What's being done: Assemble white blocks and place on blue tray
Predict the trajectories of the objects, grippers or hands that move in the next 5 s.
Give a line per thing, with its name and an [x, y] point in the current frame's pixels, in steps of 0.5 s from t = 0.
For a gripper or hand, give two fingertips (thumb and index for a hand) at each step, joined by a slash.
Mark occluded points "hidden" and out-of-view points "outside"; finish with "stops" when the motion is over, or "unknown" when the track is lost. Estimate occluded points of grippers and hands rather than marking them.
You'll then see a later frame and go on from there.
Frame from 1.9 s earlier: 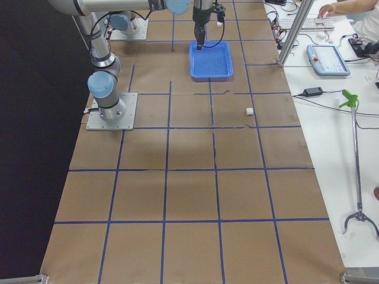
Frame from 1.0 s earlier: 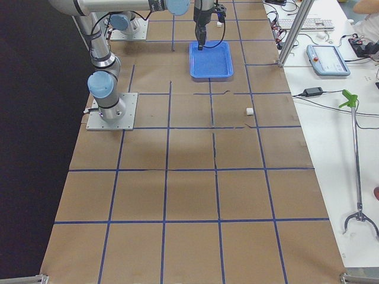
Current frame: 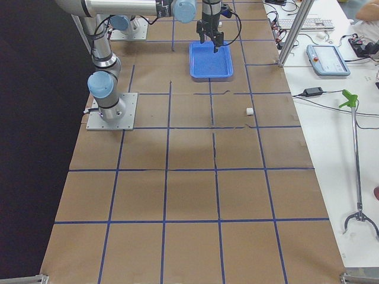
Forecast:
robot's left gripper: outside outside outside outside outside outside outside/[210, 4] [219, 10]/[219, 18] [222, 17]/[221, 25] [221, 17]/[219, 24] [220, 20]/[218, 26]
robot's right gripper: [203, 44]/[215, 53] [211, 60]/[228, 64] [234, 75]/[253, 74] [246, 88]/[264, 87] [245, 95]/[262, 94] [245, 100]/[262, 98] [244, 108]/[260, 107] [241, 111]/[256, 111] [241, 112]/[255, 111] [243, 112]/[253, 111] [246, 111]/[251, 111]

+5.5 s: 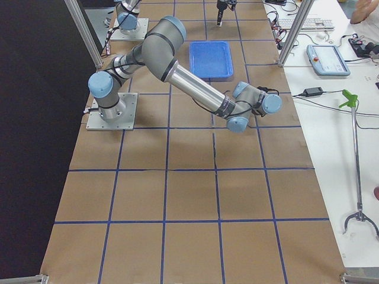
white block: [219, 24] [221, 23] [222, 21] [218, 33] hidden hidden hidden hidden hidden hidden hidden
human hand: outside outside [355, 5]/[351, 8] [347, 7]/[343, 12] [344, 8]/[340, 13] [345, 8]/[340, 14] [345, 8]/[340, 14] [346, 8]/[341, 14] [346, 9]/[341, 14] [346, 9]/[342, 15] outside
robot's left gripper: [219, 22]/[219, 25] [220, 19]/[220, 22] [222, 20]/[220, 23] [221, 33]/[217, 35] [217, 48]/[212, 48] [213, 58]/[208, 58] [212, 59]/[205, 59] [217, 52]/[204, 52] [216, 28]/[202, 30] [209, 4]/[196, 8] outside
robot's right gripper: [248, 110]/[254, 109] [246, 99]/[252, 99] [235, 83]/[241, 82] [222, 77]/[228, 76] [220, 77]/[226, 76] [220, 78]/[226, 77] [220, 78]/[226, 77] [219, 78]/[225, 77] [218, 72]/[224, 71] [216, 64]/[221, 63] [210, 63]/[215, 63]

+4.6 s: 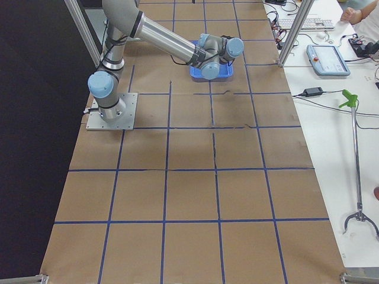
robot's left gripper: [207, 0]/[195, 5] outside outside stops
robot's right gripper: [215, 63]/[220, 62] [209, 64]/[214, 63] [207, 64]/[212, 64] stops

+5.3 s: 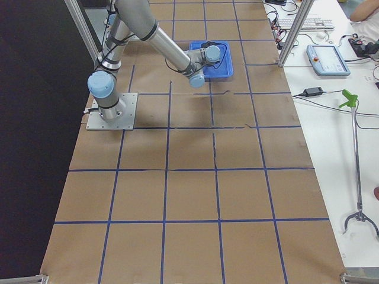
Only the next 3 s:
robot's right gripper: [205, 64]/[210, 64] [204, 64]/[212, 63] [206, 61]/[220, 60] [209, 55]/[223, 58] [209, 51]/[220, 60] [208, 45]/[214, 56] [203, 39]/[206, 51]

